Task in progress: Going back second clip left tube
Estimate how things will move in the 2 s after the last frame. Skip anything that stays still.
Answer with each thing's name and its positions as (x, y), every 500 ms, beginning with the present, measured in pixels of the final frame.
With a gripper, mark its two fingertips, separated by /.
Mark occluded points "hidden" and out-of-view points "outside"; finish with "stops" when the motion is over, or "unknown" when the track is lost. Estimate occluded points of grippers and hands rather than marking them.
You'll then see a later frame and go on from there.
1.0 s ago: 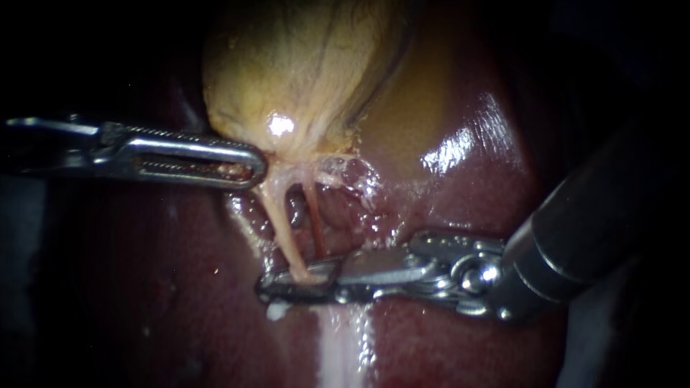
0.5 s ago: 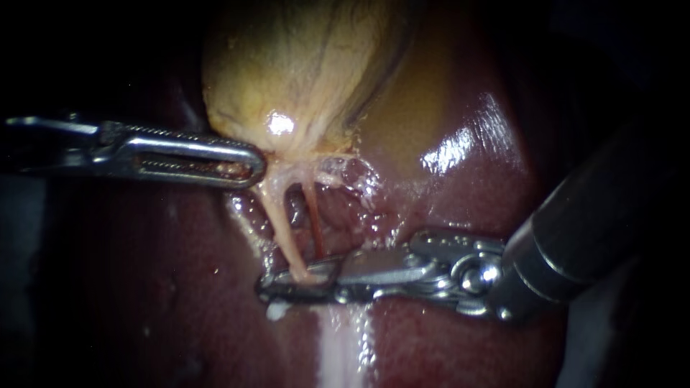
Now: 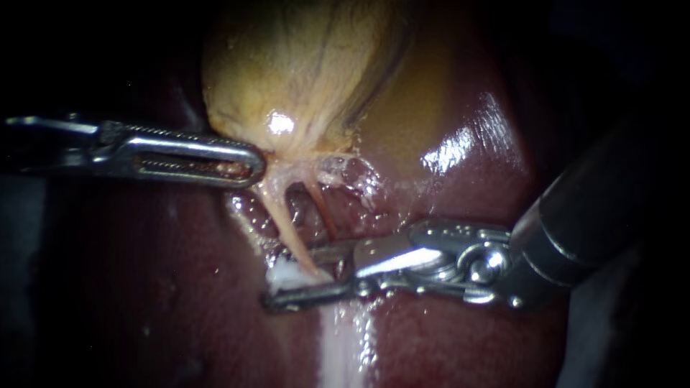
white surgical clip: (298, 275) (299, 276) (300, 277) (303, 275) (312, 282)
pale cystic duct: (288, 231) (287, 231) (285, 231) (289, 225) (317, 234)
left gripper: (264, 161)/(263, 171) (263, 161)/(262, 171) (262, 160)/(261, 170) (269, 150)/(267, 161) (310, 159)/(308, 170)
right gripper: (273, 258)/(265, 306) (308, 247)/(291, 301) (381, 197)/(378, 267) (405, 186)/(405, 259) (409, 187)/(411, 262)

